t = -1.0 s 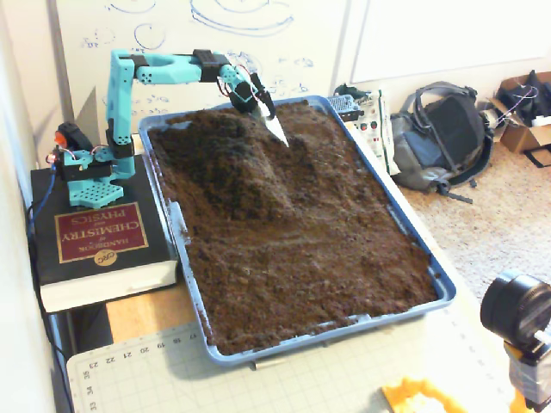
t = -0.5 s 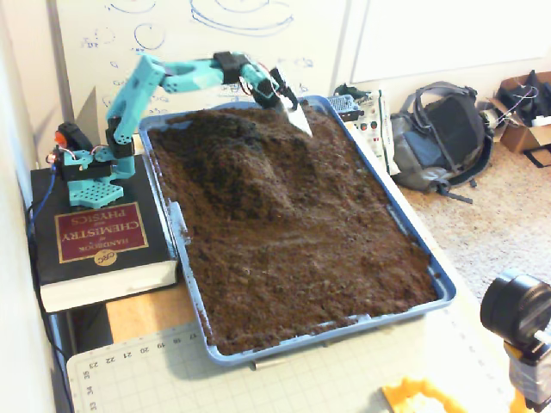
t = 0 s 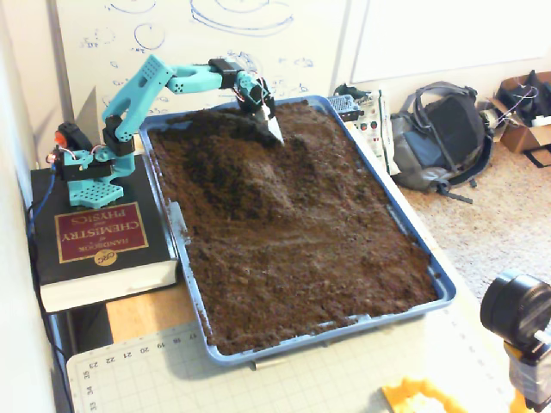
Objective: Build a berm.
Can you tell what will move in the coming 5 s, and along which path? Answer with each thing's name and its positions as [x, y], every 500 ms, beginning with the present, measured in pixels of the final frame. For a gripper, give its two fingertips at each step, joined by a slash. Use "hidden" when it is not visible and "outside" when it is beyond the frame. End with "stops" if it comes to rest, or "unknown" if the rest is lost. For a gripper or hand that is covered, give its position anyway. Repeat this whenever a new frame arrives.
metal trowel: [270, 124] [271, 125] [283, 130] [286, 135] [275, 140] [261, 146] [250, 145] [226, 131] [194, 135] [179, 157] [173, 166]
robot gripper: [263, 121]/[272, 117] [264, 122]/[273, 118] [275, 128]/[284, 123] [278, 133]/[287, 128] [269, 139]/[278, 133] [255, 144]/[263, 140] [246, 144]/[254, 139] [223, 128]/[232, 124] [191, 128]/[201, 125] [176, 150]/[185, 145] [168, 158]/[178, 154]

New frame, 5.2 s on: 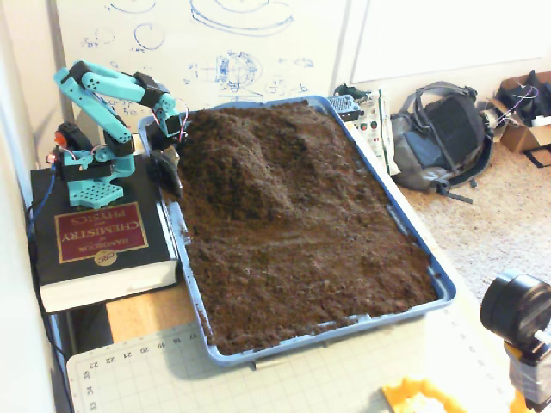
metal trowel: [170, 170] [180, 170] [199, 167] [204, 167] [215, 151] [217, 135] [209, 129] [200, 146] [192, 155] [181, 164] [176, 169]
robot gripper: [165, 161]/[175, 157] [176, 162]/[186, 158] [195, 158]/[206, 155] [201, 157]/[211, 154] [212, 145]/[222, 142] [212, 131]/[220, 127] [201, 127]/[209, 121] [192, 143]/[201, 138] [185, 152]/[194, 147] [174, 161]/[183, 156] [169, 164]/[177, 160]

